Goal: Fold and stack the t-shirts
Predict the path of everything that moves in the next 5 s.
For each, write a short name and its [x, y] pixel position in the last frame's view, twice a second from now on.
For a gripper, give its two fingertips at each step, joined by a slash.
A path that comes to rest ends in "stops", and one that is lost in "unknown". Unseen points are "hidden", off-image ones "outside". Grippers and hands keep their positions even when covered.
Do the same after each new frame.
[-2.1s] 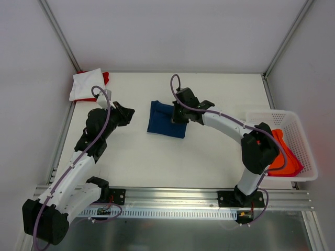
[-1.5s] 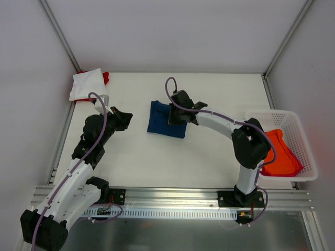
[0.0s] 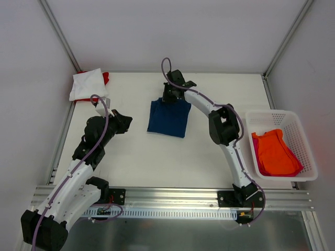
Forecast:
folded blue t-shirt: [169, 118] [169, 117] [169, 116] [169, 116] [169, 116] [172, 117] [182, 121] [188, 126] [181, 125] [163, 116] [145, 102]
robot's left gripper: [130, 117]/[131, 117] [131, 118]/[132, 118] [125, 121]/[140, 119] [138, 118]/[149, 114] [142, 116]/[153, 111] [150, 110]/[160, 106] [173, 118]/[180, 115] [179, 123]/[179, 123] [171, 120]/[171, 120] [152, 108]/[152, 109] [138, 94]/[138, 94]
robot's right gripper: [163, 103]/[163, 103] [159, 92]/[172, 94] [175, 77]/[191, 77] [200, 135]/[216, 135] [215, 145]/[230, 146] [216, 145]/[231, 147] [216, 145]/[232, 148] [220, 146]/[236, 149] [219, 146]/[235, 148] [217, 145]/[232, 147] [212, 145]/[228, 146]

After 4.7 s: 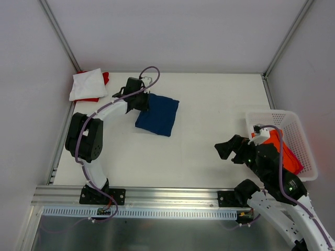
folded blue t-shirt: [158, 114] [139, 96] [113, 87] [100, 77] [85, 74] [82, 80] [81, 82] stops
robot's left gripper: [148, 107]/[148, 107] [133, 88]/[134, 89] [107, 78]/[108, 78] [92, 68]/[92, 68] [73, 66]/[74, 66] [72, 81]/[87, 78] [68, 87]/[83, 83] [74, 82]/[85, 74] [62, 71]/[75, 64] [76, 76]/[90, 69] [93, 90]/[115, 88]
robot's right gripper: [216, 145]/[232, 147] [210, 146]/[226, 147] [205, 149]/[221, 149] [201, 152]/[215, 152] [195, 153]/[210, 153] [195, 152]/[209, 152] [194, 153]/[209, 152] [194, 154]/[208, 154] [196, 154]/[209, 154] [198, 155]/[211, 154] [198, 152]/[212, 152]

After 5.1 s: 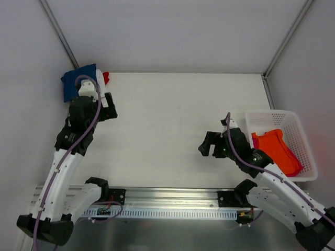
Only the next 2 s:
robot's left gripper: [93, 107]/[114, 105] [81, 119]/[103, 115] [83, 123]/[105, 119] stops
robot's right gripper: [200, 148]/[216, 148] [210, 136]/[230, 135] [214, 139]/[234, 138] [213, 144]/[232, 143] [213, 145]/[233, 144]

